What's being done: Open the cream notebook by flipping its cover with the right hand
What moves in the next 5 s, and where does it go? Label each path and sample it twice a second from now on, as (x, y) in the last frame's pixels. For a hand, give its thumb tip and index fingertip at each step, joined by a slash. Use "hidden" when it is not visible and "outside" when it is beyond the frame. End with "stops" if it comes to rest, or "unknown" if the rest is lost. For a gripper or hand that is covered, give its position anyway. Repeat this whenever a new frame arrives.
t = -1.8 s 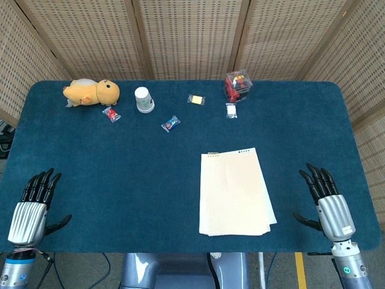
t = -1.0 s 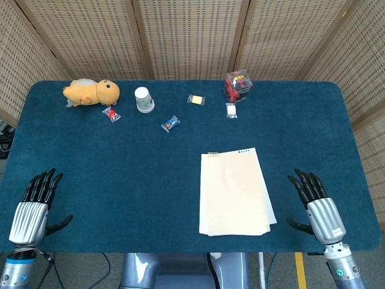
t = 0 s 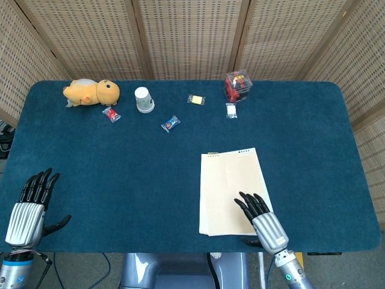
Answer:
cream notebook: (233, 194) (233, 194) (233, 194) (233, 194) (233, 189) (232, 182) (232, 177) (232, 174) (231, 173) stops
left robot hand: (70, 216)/(59, 173) (71, 216)/(59, 173) (71, 216)/(60, 174) (72, 216)/(61, 174) (73, 217)/(62, 175) (74, 217)/(63, 175) (75, 218)/(65, 176) (75, 218)/(67, 176) stops
right robot hand: (242, 240)/(235, 199) (240, 240)/(232, 200) (238, 239)/(233, 199) (239, 237)/(235, 198) (238, 229)/(236, 197) (240, 221)/(237, 191) (240, 211)/(237, 181) (237, 207)/(232, 175) (233, 207)/(227, 175) (230, 207)/(222, 176) (227, 205)/(218, 175)

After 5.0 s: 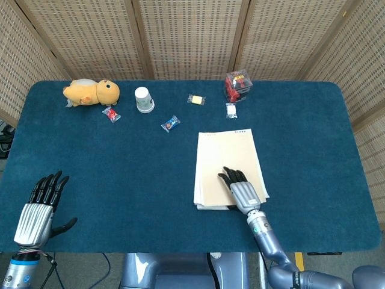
cream notebook: (229, 170) (230, 167) (233, 169) (240, 184) (247, 203) (251, 216) (253, 223) (250, 220) (243, 215) (240, 205) (237, 194)
right robot hand: (227, 205)/(218, 175) (233, 185)/(228, 170) (240, 180)/(236, 174) (247, 201)/(244, 194) (255, 225)/(251, 217) (260, 244)/(255, 235) (261, 242)/(256, 233) (252, 216)/(247, 208) (238, 187)/(231, 176) (230, 164)/(223, 154) (223, 143)/(216, 133)

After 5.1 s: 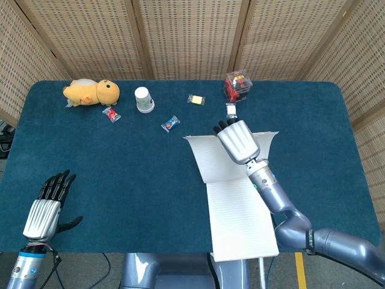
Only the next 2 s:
cream notebook: (237, 192) (234, 187) (236, 189) (234, 186) (232, 184)
right robot hand: (221, 139)/(214, 128) (217, 128)/(210, 118) (220, 134)/(213, 120) (224, 142)/(212, 113) (226, 147)/(211, 110)

